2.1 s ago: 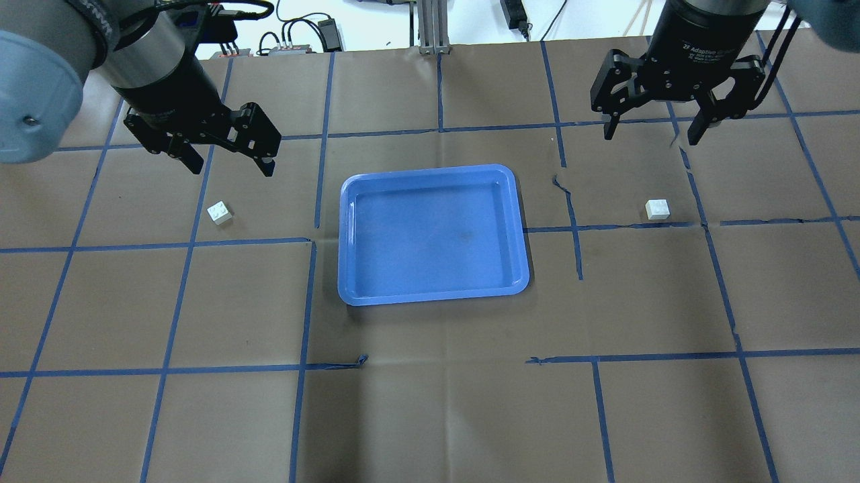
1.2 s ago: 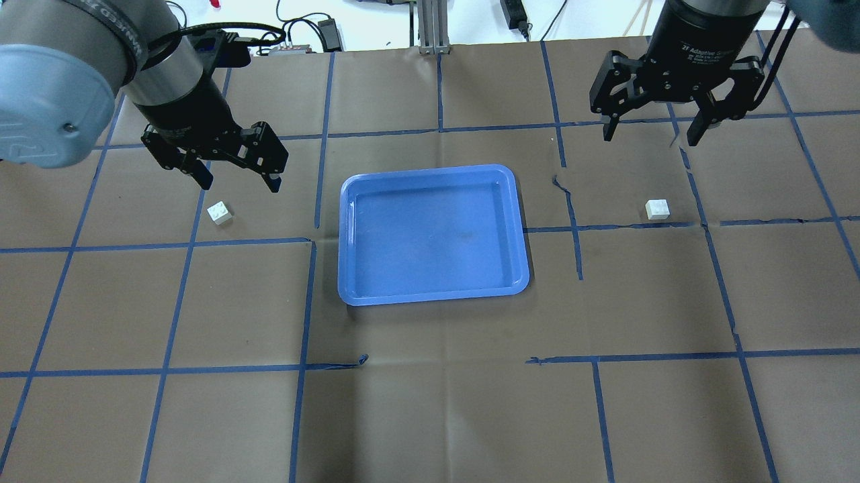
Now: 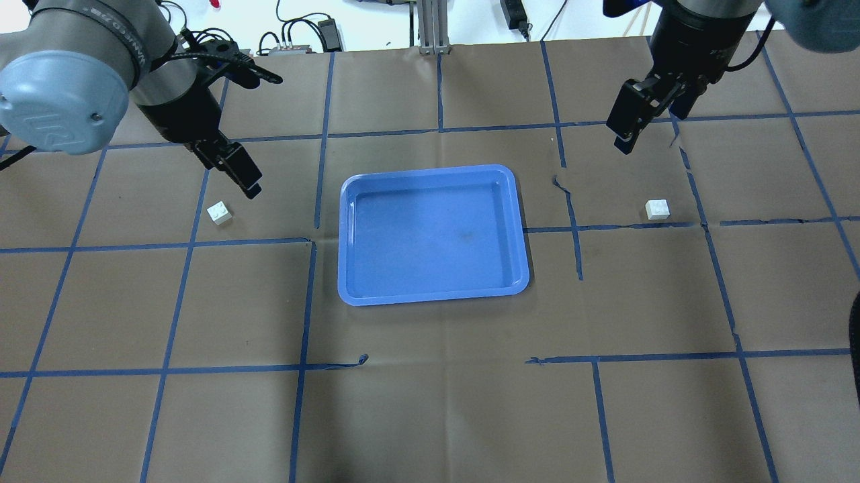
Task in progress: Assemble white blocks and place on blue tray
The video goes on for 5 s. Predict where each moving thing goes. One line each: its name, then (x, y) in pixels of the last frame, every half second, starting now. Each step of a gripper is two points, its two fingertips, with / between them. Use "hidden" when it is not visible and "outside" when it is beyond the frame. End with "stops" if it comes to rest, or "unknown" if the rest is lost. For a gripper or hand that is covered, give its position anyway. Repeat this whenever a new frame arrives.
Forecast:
white block: (219, 212) (219, 212) (219, 212) (219, 212) (219, 212) (219, 211) (226, 204) (277, 200) (372, 215) (400, 230) (418, 241)
robot's left gripper: (213, 169)/(241, 200) (201, 165)/(209, 202) (198, 173)/(203, 210) (209, 183)/(219, 217) (216, 191)/(225, 223) (220, 203)/(225, 222) (224, 200)/(227, 214) (297, 192)/(296, 207) (374, 210)/(372, 226) (405, 226)/(406, 242) (418, 234)/(421, 249)
robot's right gripper: (633, 148)/(673, 111) (701, 148)/(706, 104) (750, 149)/(735, 105) (737, 151)/(719, 109) (716, 164)/(704, 122) (690, 196)/(682, 153) (678, 212)/(666, 170) (673, 224)/(660, 183) (671, 228)/(658, 188) (668, 228)/(657, 193) (662, 222)/(656, 200)

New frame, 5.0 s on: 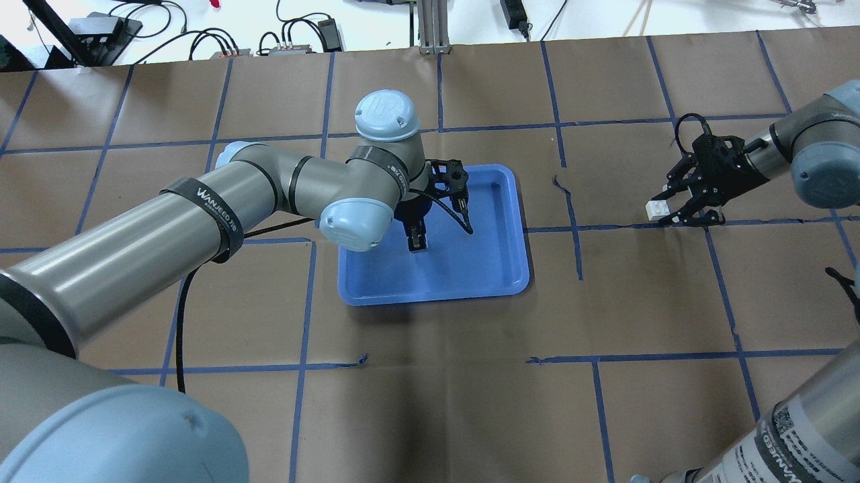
white block: (657, 209) (658, 208) (667, 193) (662, 187) (645, 187) (607, 195) (578, 199) (536, 196) (493, 205) (477, 218) (461, 230)
robot's left gripper: (418, 233)/(420, 248) (426, 241)/(428, 257) (428, 241)/(430, 263) (426, 229)/(431, 266) (425, 224)/(430, 265) (412, 209)/(420, 252) (340, 193)/(359, 236) (273, 187)/(303, 230) (217, 172)/(263, 208) (154, 163)/(217, 177) (144, 167)/(216, 165)
robot's right gripper: (663, 223)/(656, 200) (662, 217)/(657, 201) (670, 202)/(666, 186) (662, 194)/(659, 177) (633, 197)/(630, 181) (601, 206)/(597, 189) (582, 208)/(578, 192) (536, 204)/(534, 187) (489, 216)/(490, 199) (459, 230)/(460, 213) (451, 239)/(452, 223)

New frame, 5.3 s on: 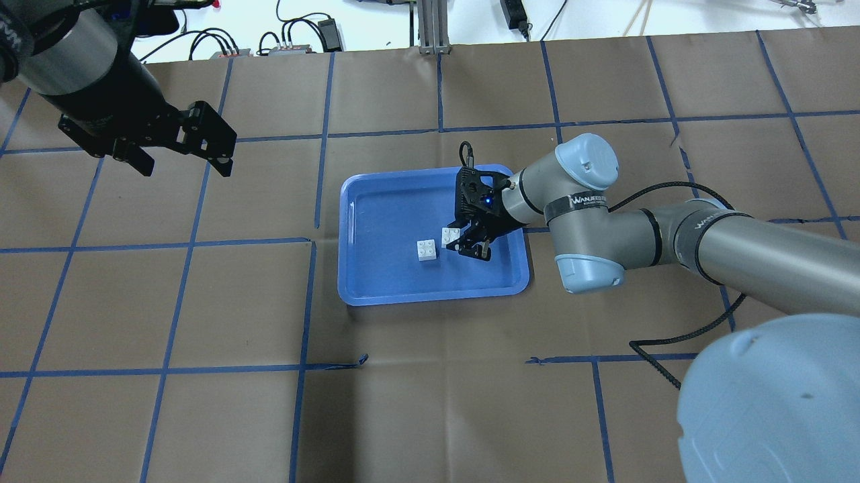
robot's left gripper: (155, 169)/(226, 169) (160, 165)/(231, 165) (158, 162)/(229, 162) (154, 162)/(226, 162) (152, 161)/(223, 161) (149, 159)/(221, 159) (147, 156)/(219, 156) (147, 150)/(219, 150) (133, 146)/(206, 144) stops
robot's right gripper: (451, 246)/(452, 229) (449, 251)/(450, 234) (446, 254)/(447, 238) (444, 256)/(445, 239) (444, 256)/(445, 239) (444, 256)/(446, 240) (443, 257)/(445, 241) (441, 259)/(442, 243) (441, 261)/(442, 244) (441, 262)/(443, 242) (443, 269)/(445, 231)

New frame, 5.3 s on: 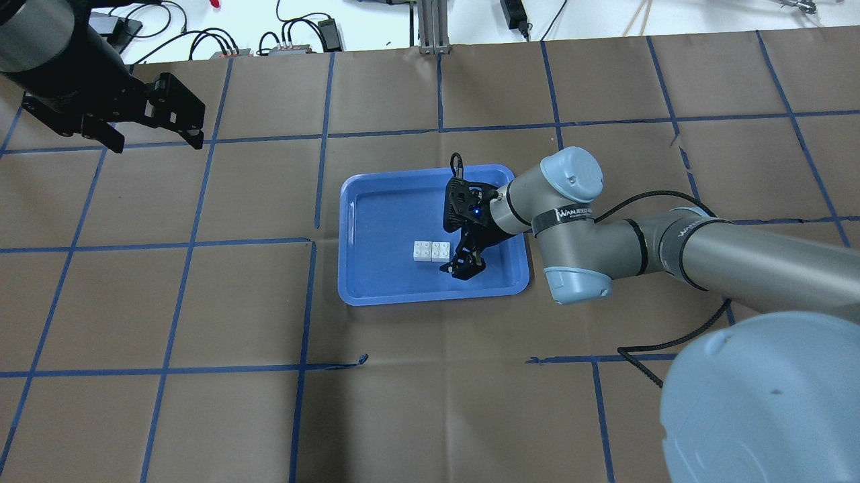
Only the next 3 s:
robot's right gripper: (445, 266)/(449, 224) (457, 250)/(464, 208) (489, 232)/(503, 191) (535, 205)/(570, 174) (577, 179)/(637, 167) (591, 141)/(660, 142) (594, 138)/(665, 139)

